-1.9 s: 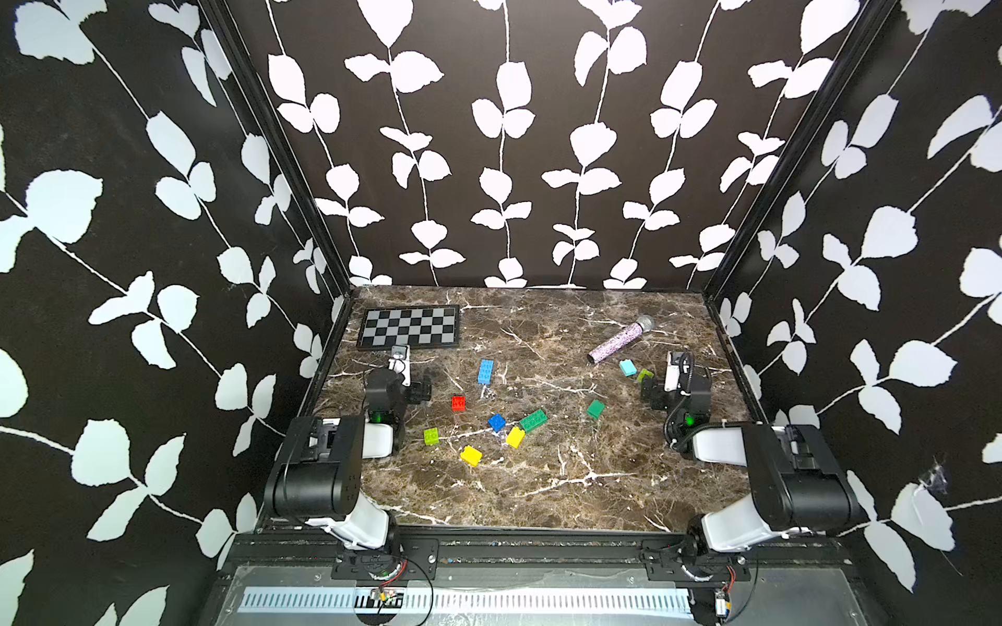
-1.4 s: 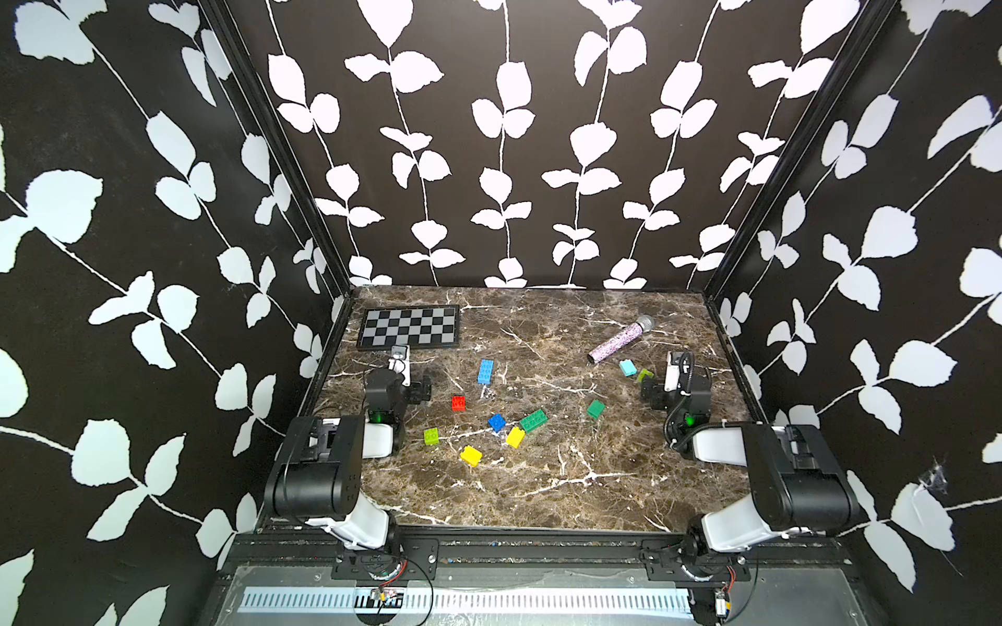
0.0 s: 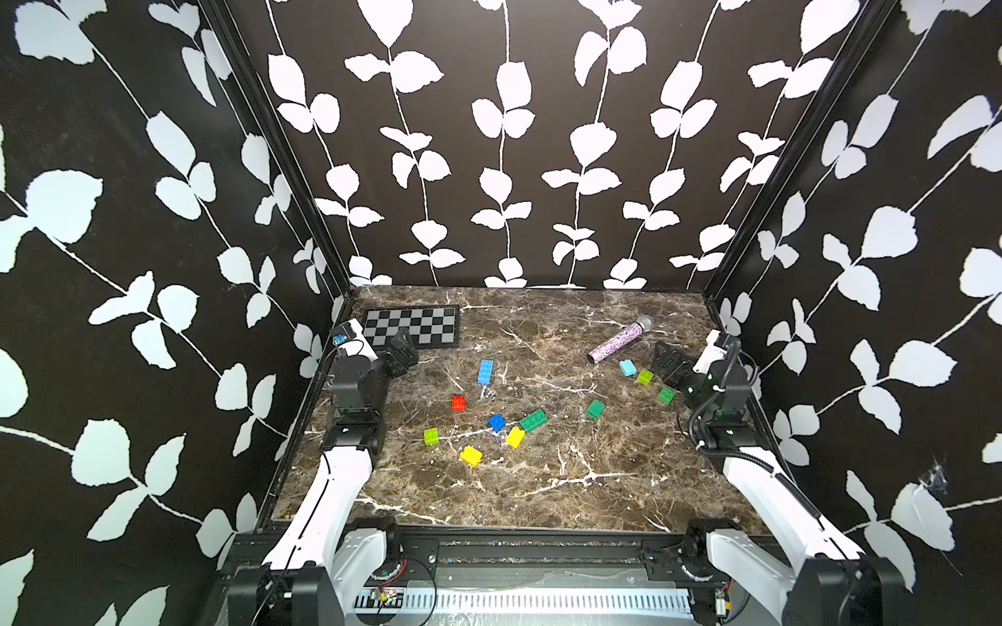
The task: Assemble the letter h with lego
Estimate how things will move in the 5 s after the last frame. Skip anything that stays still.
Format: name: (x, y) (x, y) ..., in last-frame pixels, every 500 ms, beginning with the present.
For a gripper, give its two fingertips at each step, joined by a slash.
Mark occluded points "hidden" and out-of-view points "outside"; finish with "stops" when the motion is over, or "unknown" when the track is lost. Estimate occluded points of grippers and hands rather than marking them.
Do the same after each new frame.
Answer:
robot's left gripper: (371, 344)/(406, 329) (450, 375)/(486, 375) (409, 409)/(447, 399) (379, 429)/(415, 409) (380, 429)/(416, 407) (385, 429)/(421, 408) (395, 421)/(431, 403) (424, 412)/(461, 406) (449, 390)/(478, 389) (445, 402)/(470, 400) (455, 403)/(465, 402)
robot's right gripper: (657, 343)/(687, 359) (558, 354)/(588, 355) (485, 414)/(507, 401) (476, 419)/(498, 407) (482, 427)/(502, 417) (490, 424)/(503, 420) (496, 408)/(517, 409) (505, 393)/(533, 392) (562, 407)/(588, 401) (554, 397)/(577, 392) (553, 398)/(576, 392)

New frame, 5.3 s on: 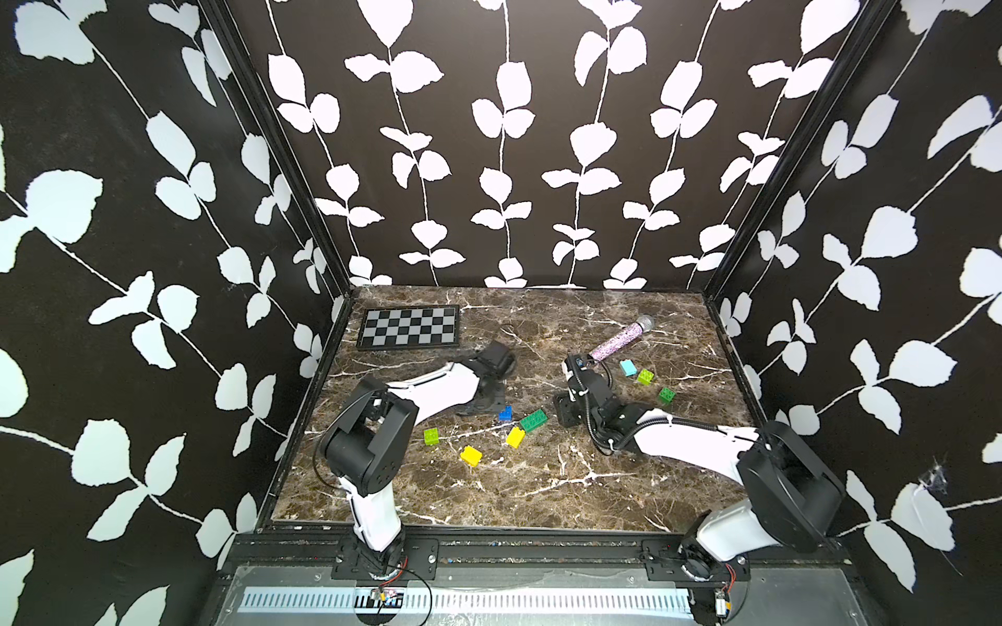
robot's left gripper: (479, 406)/(490, 406) (507, 408)/(517, 407) (499, 407)/(509, 407) stops

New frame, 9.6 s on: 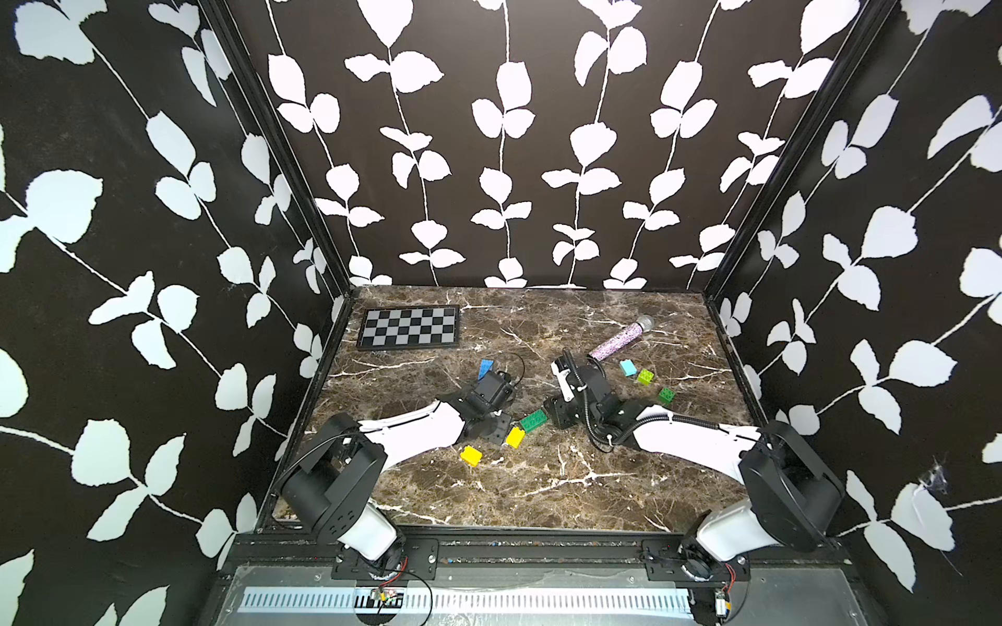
small dark blue brick: (503, 434) (505, 430) (506, 429) (504, 423) (505, 423) (506, 424) hidden (512, 412) stops
robot's left gripper: (491, 424)/(501, 428) (497, 418)/(507, 422) (502, 417)/(511, 421) (499, 407)/(509, 410) (499, 407)/(510, 408) (500, 408)/(510, 407) (498, 408)/(509, 405) (500, 398)/(510, 395) (486, 404)/(497, 403) (484, 395)/(504, 394) (485, 406)/(501, 406)
robot's right gripper: (545, 405)/(562, 398) (545, 405)/(562, 398) (545, 405)/(562, 398) (545, 404)/(561, 398) (537, 407)/(552, 401) (510, 426)/(516, 425) (506, 421)/(506, 421) (507, 419)/(508, 419) (514, 410)/(518, 409) stops

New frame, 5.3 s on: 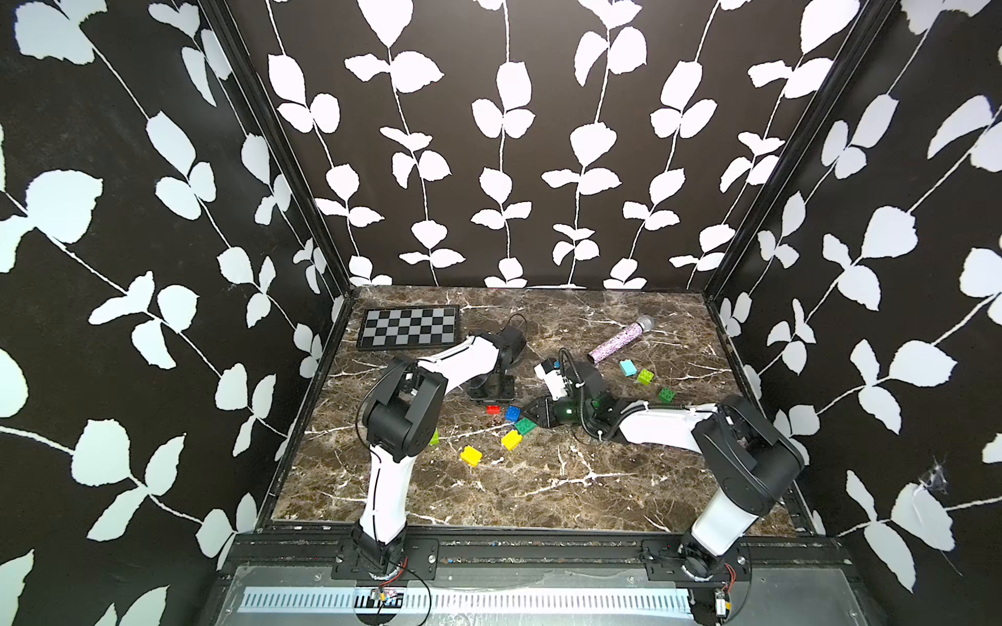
small red brick: (493, 408) (495, 413) (510, 411) (515, 408) (517, 409) (520, 412) (525, 409) (528, 407) (526, 403) stops
robot's left gripper: (487, 406)/(499, 406) (491, 412)/(501, 412) (506, 404)/(517, 405) (512, 406)/(522, 406) (511, 409)/(522, 407) (515, 411)/(526, 409) (521, 407)/(531, 406) (521, 404)/(532, 403) stops
robot's right gripper: (521, 413)/(526, 412) (530, 411)/(530, 411) (544, 399)/(544, 399) (543, 401)/(544, 401) (543, 403)/(543, 403) stops

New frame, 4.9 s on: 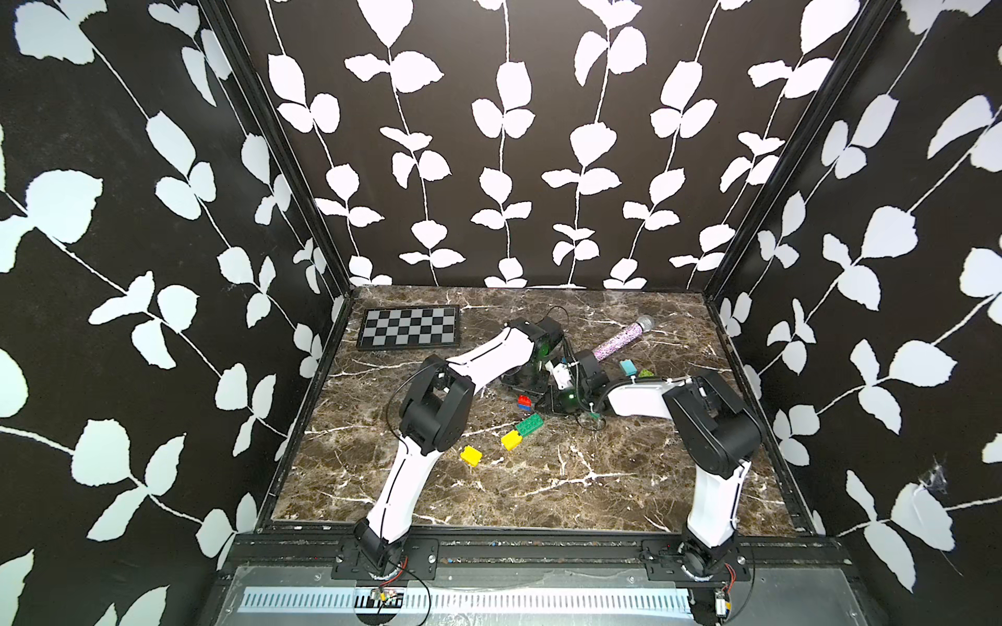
small dark blue brick: (523, 408) (524, 407) (514, 404) (502, 403) (499, 401) hidden hidden (499, 401) hidden hidden (499, 401)
small red brick: (524, 399) (524, 399) (514, 396) (502, 395) stops
yellow brick: (471, 455) (471, 455) (471, 455) (471, 455) (471, 455) hidden hidden hidden hidden (502, 445) (512, 430)
robot's left gripper: (521, 397)/(531, 400) (522, 398)/(532, 401) (513, 396)/(523, 397) (488, 400)/(508, 403) (480, 377)/(518, 379) (421, 426)/(459, 421) (403, 432)/(440, 417) (400, 435)/(435, 417) (411, 435)/(441, 420) (478, 423)/(498, 418) (507, 423)/(516, 419)
robot's right gripper: (534, 408)/(535, 409) (550, 402)/(551, 402) (559, 393)/(563, 393) (552, 396)/(563, 395) (563, 396)/(584, 396) (466, 444)/(487, 432) (448, 458)/(469, 439) (459, 465)/(476, 448) (468, 459)/(476, 451) (509, 441)/(515, 435) (508, 436)/(512, 428)

